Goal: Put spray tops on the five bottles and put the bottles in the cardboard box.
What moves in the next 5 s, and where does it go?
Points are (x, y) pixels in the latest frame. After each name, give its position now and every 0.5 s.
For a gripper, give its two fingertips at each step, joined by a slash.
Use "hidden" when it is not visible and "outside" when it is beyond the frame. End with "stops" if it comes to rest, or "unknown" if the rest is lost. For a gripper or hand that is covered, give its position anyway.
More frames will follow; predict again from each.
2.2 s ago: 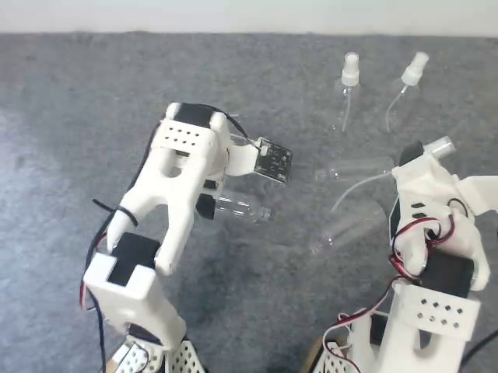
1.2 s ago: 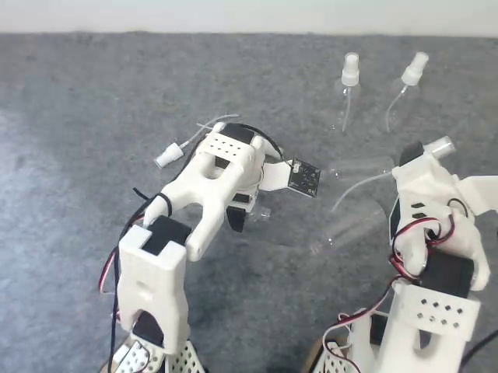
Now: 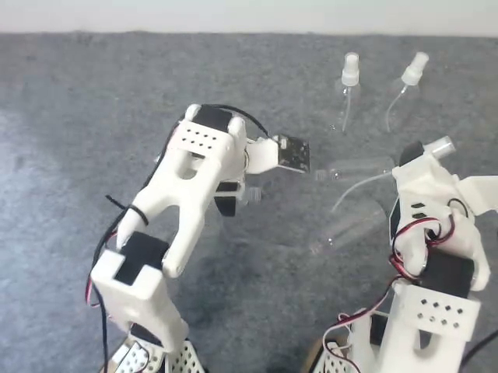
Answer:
clear plastic bottle: (219, 195) (213, 179) (210, 173) (211, 157) (210, 150) (206, 157) (202, 168) (198, 173) stops
white spray top with curved tube: (405, 167) (405, 167) (403, 166) (398, 168) (392, 169) (387, 169) (367, 158) (325, 126) (278, 109) (250, 98) (226, 88)
left gripper: (231, 177)/(233, 216) (215, 159)/(232, 194) (205, 152)/(234, 184) (201, 139)/(237, 165) (197, 135)/(238, 154) (193, 141)/(237, 156) (188, 151)/(235, 162) stops
right gripper: (419, 141)/(432, 159) (419, 141)/(432, 159) (416, 141)/(430, 157) (410, 142)/(425, 157) (404, 143)/(420, 157) (398, 142)/(414, 157) (371, 129)/(392, 140) (316, 102)/(344, 101) (263, 91)/(302, 81) (235, 79)/(274, 70) (213, 67)/(249, 59)

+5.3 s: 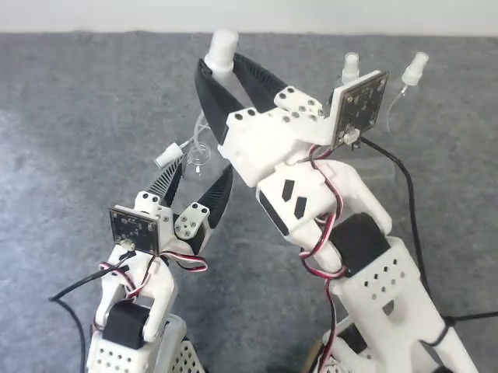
clear plastic bottle: (196, 173) (196, 173) (196, 173) (197, 173) (198, 172) (191, 169) (182, 165) (173, 161) (157, 156) (142, 143) (133, 119)
white spray top with curved tube: (212, 82) (206, 103) (199, 125) (200, 136) (201, 147) (192, 145) (182, 140) (171, 135) (153, 133) (136, 122) (124, 98)
left gripper: (186, 153)/(232, 162) (186, 153)/(231, 163) (186, 153)/(231, 163) (187, 153)/(230, 163) (188, 154)/(230, 162) (179, 151)/(223, 157) (167, 148)/(216, 150) (156, 145)/(208, 144) (136, 139)/(189, 135) (119, 126)/(170, 120) (109, 104)/(156, 97)
right gripper: (200, 59)/(234, 53) (191, 85)/(223, 78) (183, 111)/(211, 103) (184, 126)/(211, 115) (186, 140)/(211, 127) (201, 150)/(226, 135) (219, 158)/(244, 143) (238, 167)/(263, 151) (248, 171)/(272, 158) (253, 173)/(275, 162) (253, 173)/(274, 162)

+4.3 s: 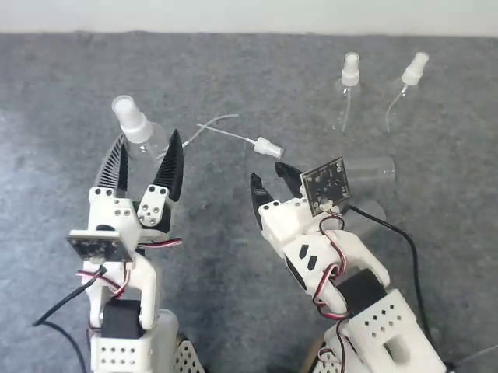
clear plastic bottle: (146, 153) (136, 129) (127, 104) (117, 80) (118, 82) (117, 83) (132, 92) (136, 94) (135, 97) (132, 98) (133, 92)
white spray top with curved tube: (141, 132) (129, 107) (117, 83) (106, 58) (109, 63) (109, 65) (130, 75) (136, 78) (133, 84) (125, 88) (125, 82)
left gripper: (123, 134)/(176, 129) (113, 113)/(161, 106) (103, 91)/(147, 83) (93, 70)/(132, 61) (97, 74)/(133, 61) (97, 75)/(132, 62) (114, 76)/(149, 72) (118, 78)/(155, 72) (116, 84)/(156, 76) (111, 87)/(154, 76) (114, 81)/(153, 72)

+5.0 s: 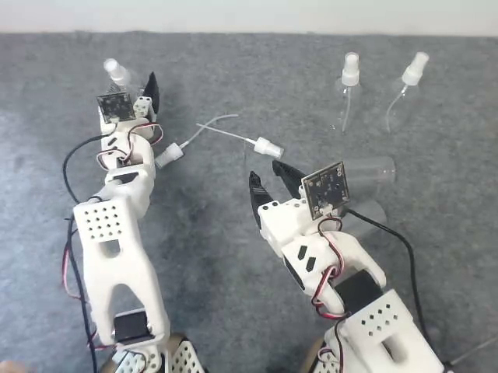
clear plastic bottle: (133, 92) (133, 85) (136, 83) stops
white spray top with curved tube: (125, 82) (124, 68) (128, 66) stops
left gripper: (114, 81)/(153, 72) (114, 75)/(154, 67) (114, 75)/(159, 67) (111, 69)/(162, 62) (106, 61)/(162, 55) (100, 63)/(158, 57) (97, 73)/(159, 68) (87, 95)/(149, 86) (79, 116)/(143, 104) (82, 141)/(145, 127) (87, 167)/(147, 153)

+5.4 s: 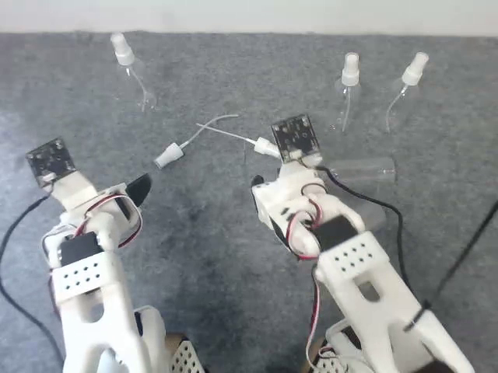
white spray top with straight tube: (249, 141) (249, 141) (252, 141) (267, 142) (262, 153) (262, 170) (238, 188) (240, 196) (243, 205) stops
left gripper: (91, 187)/(149, 173) (85, 188)/(143, 172) (81, 188)/(139, 172) stops
right gripper: (256, 176)/(279, 169) (253, 159)/(278, 151) (252, 148)/(278, 140) (263, 158)/(286, 150) (262, 173)/(282, 166) (258, 197)/(279, 190) (229, 212)/(250, 206) (222, 205)/(247, 204) (215, 197)/(244, 202) (225, 177)/(257, 172) (240, 183)/(268, 173)

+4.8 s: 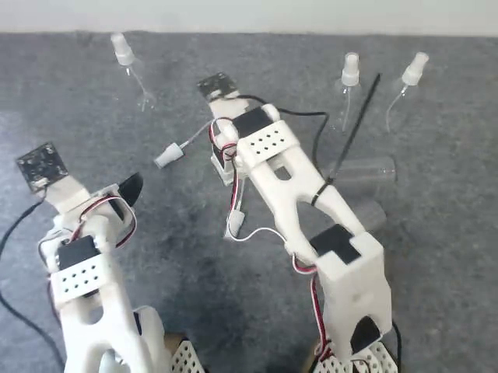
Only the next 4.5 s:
white spray top with straight tube: (240, 204) (245, 210) (250, 216) (254, 223) (258, 228) (258, 228) (258, 228) (257, 230) (255, 229) (259, 225)
right gripper: (232, 179)/(262, 169) (253, 190)/(278, 179) (265, 202)/(286, 188) (276, 214)/(295, 198) (280, 225)/(295, 207) (258, 235)/(266, 213) (247, 238)/(249, 215) (243, 239)/(243, 219) (240, 230)/(247, 214) (242, 213)/(257, 203)

